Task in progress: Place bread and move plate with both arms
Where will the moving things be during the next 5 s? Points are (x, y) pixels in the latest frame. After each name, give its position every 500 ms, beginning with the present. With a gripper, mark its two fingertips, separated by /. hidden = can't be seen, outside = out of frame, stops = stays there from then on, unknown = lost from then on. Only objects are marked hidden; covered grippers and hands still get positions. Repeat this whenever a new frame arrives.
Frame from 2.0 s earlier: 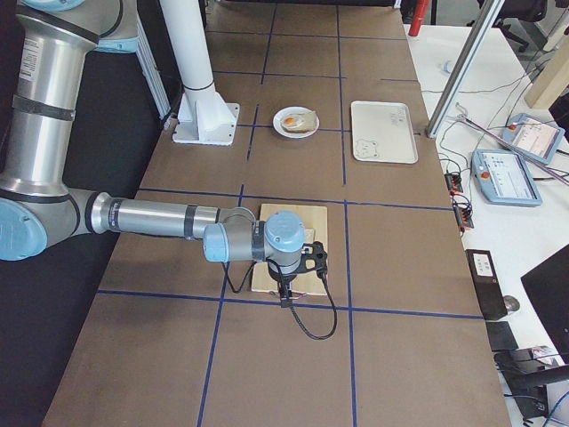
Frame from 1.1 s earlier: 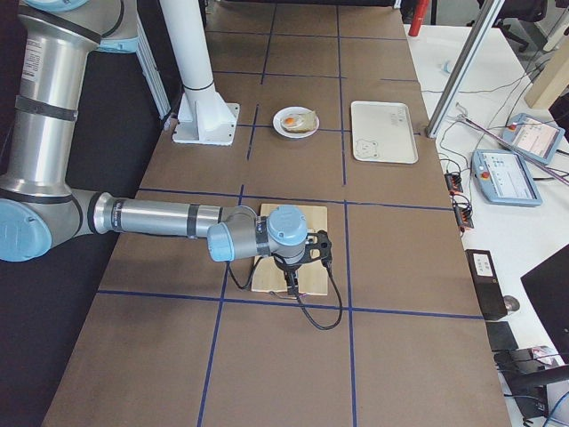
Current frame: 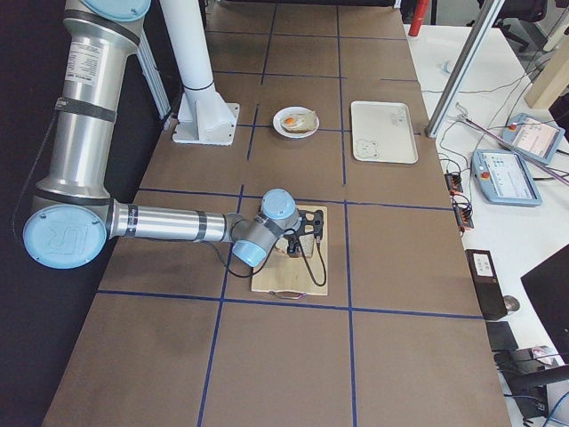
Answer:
top bread slice: (297, 244) (297, 244) (297, 244) (297, 244) (297, 242) (301, 228) (308, 201) (316, 175) (316, 152) (313, 131) (310, 109)
robot's right gripper: (299, 228)/(298, 252) (297, 237)/(295, 259) (295, 241)/(294, 257) (292, 241)/(292, 251) (293, 245)/(292, 247) (294, 242)/(294, 242) (295, 225)/(295, 225) (308, 183)/(308, 183) (320, 142)/(320, 142) (317, 113)/(317, 113) (310, 104)/(310, 104)

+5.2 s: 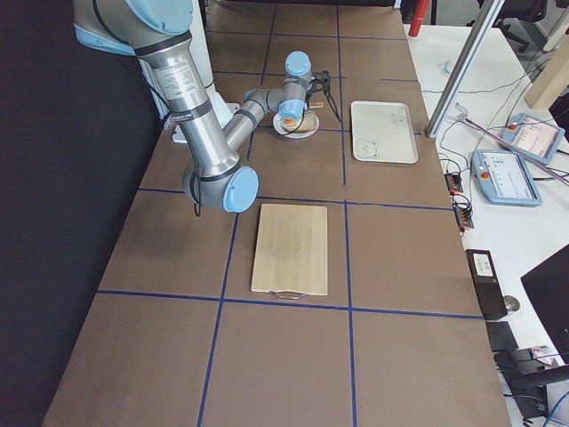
top bread slice: (309, 101) (305, 106) (301, 111) (297, 116) (297, 117) (296, 117) (296, 117) hidden hidden (296, 117) (296, 117)
robot's left gripper: outside outside outside outside outside outside outside outside outside (327, 3)/(321, 7) (319, 31)/(316, 33)
robot's right gripper: (307, 105)/(307, 105) (302, 107)/(302, 108) (300, 111)/(300, 111) (297, 120)/(297, 121) (295, 125)/(295, 125) (298, 121)/(298, 128) (316, 126)/(317, 144) (334, 153)/(342, 171) (322, 208)/(334, 231) (285, 254)/(293, 283) (283, 258)/(288, 289)

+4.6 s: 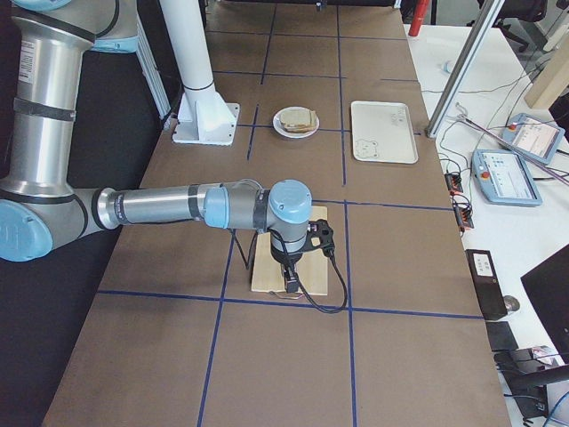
top bread slice: (296, 117) (296, 117) (296, 117) (296, 117) (296, 117) (296, 117) (297, 118) (307, 115) (325, 108) (343, 101) (361, 106)
white plate with bread and fried egg: (296, 122) (296, 122) (296, 122) (296, 122) (296, 122) (296, 122) (297, 122) (307, 119) (324, 113) (341, 107) (360, 111)
robot's left gripper: (326, 8)/(320, 11) (317, 39)/(314, 41) (310, 66)/(310, 68) (297, 88)/(299, 89) (292, 105)/(295, 105) (294, 112)/(296, 111) (295, 113)/(295, 113) (294, 110)/(294, 110) (300, 102)/(300, 101) (325, 95)/(325, 94) (362, 103)/(362, 103)

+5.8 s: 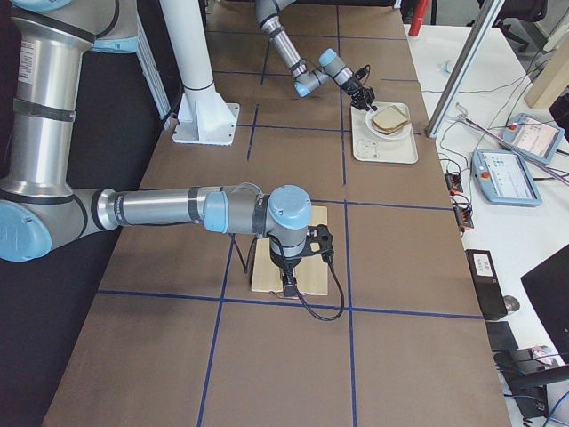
robot's left gripper: (375, 113)/(376, 112) (367, 111)/(379, 102) (354, 87)/(364, 83) (345, 47)/(348, 55) (336, 12)/(331, 25) outside outside stops

